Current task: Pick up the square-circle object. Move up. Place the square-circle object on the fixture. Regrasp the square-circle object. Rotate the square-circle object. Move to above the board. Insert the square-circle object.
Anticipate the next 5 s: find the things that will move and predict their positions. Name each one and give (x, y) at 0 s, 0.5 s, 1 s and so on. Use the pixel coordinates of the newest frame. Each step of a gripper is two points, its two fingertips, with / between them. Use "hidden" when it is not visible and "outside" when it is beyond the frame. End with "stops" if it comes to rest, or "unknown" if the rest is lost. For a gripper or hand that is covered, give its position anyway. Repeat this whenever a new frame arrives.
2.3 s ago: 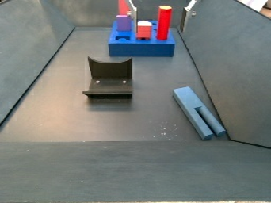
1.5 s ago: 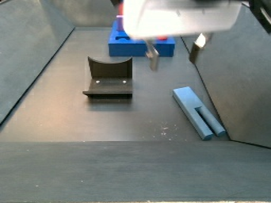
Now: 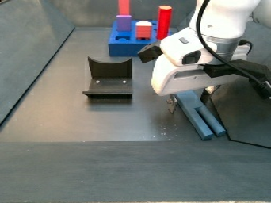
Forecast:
light blue square-circle two-pronged peg: (197, 112) (198, 113) (198, 113) (200, 109) (201, 105) (205, 96) (211, 82) (222, 60) (224, 40) (188, 31) (158, 27)
gripper: (174, 110)/(201, 103) (173, 109)/(200, 102) (178, 102)/(190, 99) (181, 101)/(193, 98) (179, 98)/(191, 96) (181, 85)/(194, 83) (184, 72)/(198, 70) (190, 53)/(204, 52) (191, 32)/(207, 32) (166, 24)/(183, 26) (144, 21)/(161, 23)

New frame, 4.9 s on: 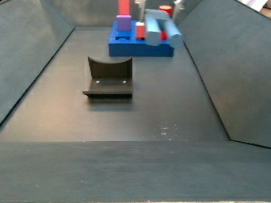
light blue square-circle two-pronged peg: (162, 27) (143, 25) (124, 25) (112, 28) (112, 37) (112, 45) (111, 57) (111, 64) stops
gripper: (148, 21)/(166, 24) (132, 19)/(149, 22) (117, 16)/(132, 17) (102, 15)/(118, 15) (104, 13)/(119, 12) (105, 15)/(119, 14) (105, 41)/(119, 41) (96, 47)/(126, 48) (92, 25)/(125, 26) (98, 11)/(132, 12) (115, 11)/(150, 12)

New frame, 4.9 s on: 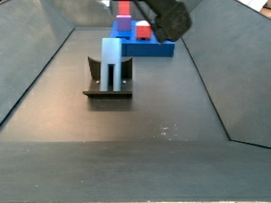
gripper: (112, 11)/(146, 12) (134, 17)/(166, 20) (139, 39)/(166, 45) (141, 43)/(164, 50) (143, 46)/(160, 49) (146, 47)/(156, 45) (150, 50)/(153, 41) (152, 53)/(152, 40) (152, 53)/(154, 40) (146, 52)/(148, 40) (138, 52)/(139, 39)

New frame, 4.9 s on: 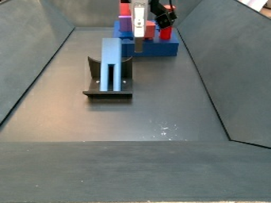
gripper: (140, 52)/(141, 40) (134, 52)/(133, 40) (129, 52)/(128, 40) (126, 52)/(123, 40) (123, 52)/(121, 40) (122, 52)/(120, 40) (122, 52)/(119, 40) (120, 52)/(117, 40) stops

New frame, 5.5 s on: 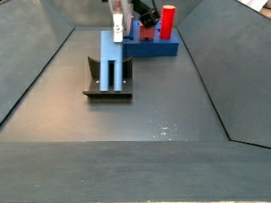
light blue square-circle two-pronged peg: (111, 59) (129, 45) (146, 31) (158, 22) (164, 20) (165, 21) (168, 19) (169, 19) (170, 19) (171, 19) (172, 19)
gripper: (120, 48)/(119, 42) (136, 36)/(136, 28) (153, 21)/(156, 10) (175, 0)/outside (174, 1)/outside outside outside outside outside outside outside

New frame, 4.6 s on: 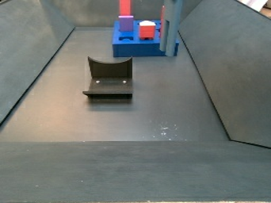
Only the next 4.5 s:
light blue square-circle two-pronged peg: (171, 19) (173, 19) (172, 36) (169, 52) (168, 56) stops
gripper: outside outside (183, 20)/(166, 20) (178, 43)/(163, 43) (178, 45)/(163, 45) (178, 45)/(163, 45) (189, 35)/(154, 34) (193, 18)/(157, 18) (190, 16)/(160, 20) (186, 15)/(164, 22)

